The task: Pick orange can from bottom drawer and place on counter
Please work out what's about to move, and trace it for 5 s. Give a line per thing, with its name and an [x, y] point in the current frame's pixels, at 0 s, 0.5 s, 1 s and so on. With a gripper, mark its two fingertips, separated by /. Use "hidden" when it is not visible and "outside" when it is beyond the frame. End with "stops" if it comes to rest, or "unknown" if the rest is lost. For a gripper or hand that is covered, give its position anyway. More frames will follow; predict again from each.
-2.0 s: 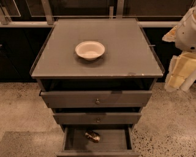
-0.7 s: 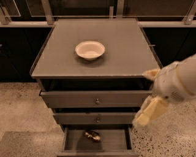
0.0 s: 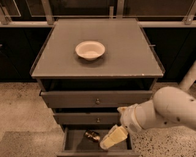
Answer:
robot gripper: [102, 146]/[118, 109] [103, 147]/[120, 113] [102, 153]/[120, 122] [99, 154]/[118, 127] [98, 151]/[118, 126] [93, 142]/[113, 122] [86, 139]/[107, 124] [84, 144]/[105, 129] [80, 151]/[101, 134] [77, 156]/[96, 140] [77, 156]/[94, 139]

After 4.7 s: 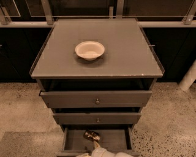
robot gripper: [76, 156]/[94, 141] [77, 156]/[94, 138] [78, 156]/[93, 135] [79, 155]/[96, 133] [80, 154]/[99, 130] [82, 149]/[102, 128] [82, 149]/[102, 129] [82, 148]/[102, 130] [83, 147]/[102, 129] [84, 145]/[102, 126] [84, 144]/[101, 125]

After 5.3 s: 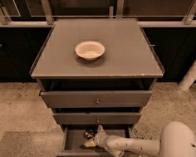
orange can: [92, 136] [92, 136] [92, 136] [92, 136] [92, 136] [92, 136] [91, 135] [92, 137] [94, 140] [96, 142] [98, 143]
robot gripper: [84, 144]/[100, 125] [84, 143]/[100, 125] [84, 142]/[100, 125] [84, 143]/[100, 127] [84, 144]/[100, 128] [85, 141]/[97, 129] [87, 138]/[95, 131] [89, 141]/[97, 133] [90, 144]/[98, 135] [93, 147]/[101, 137] [95, 148]/[103, 137]

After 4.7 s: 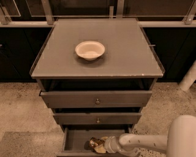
orange can: [98, 144] [99, 143] [100, 142] [102, 140] [103, 139] [106, 139] [114, 138] [124, 130] [127, 126] [128, 115] [129, 90]
robot gripper: [95, 148]/[102, 138] [96, 147]/[103, 137] [97, 147]/[105, 136] [98, 147]/[107, 135] [99, 146]/[109, 134] [102, 146]/[112, 133] [109, 146]/[121, 133] [119, 138]/[132, 124] [122, 134]/[135, 120] [124, 123]/[136, 108] [125, 101]/[138, 83]

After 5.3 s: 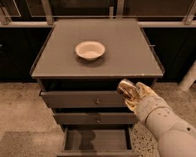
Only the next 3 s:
orange can: [129, 90] [129, 82] [129, 68] [123, 59] [119, 54] [117, 52] [117, 53]
robot gripper: [125, 101]/[138, 83] [125, 92]/[137, 74] [126, 79]/[137, 60] [122, 69]/[130, 50] [118, 64]/[126, 46] [116, 62]/[124, 44] [115, 63]/[123, 45]

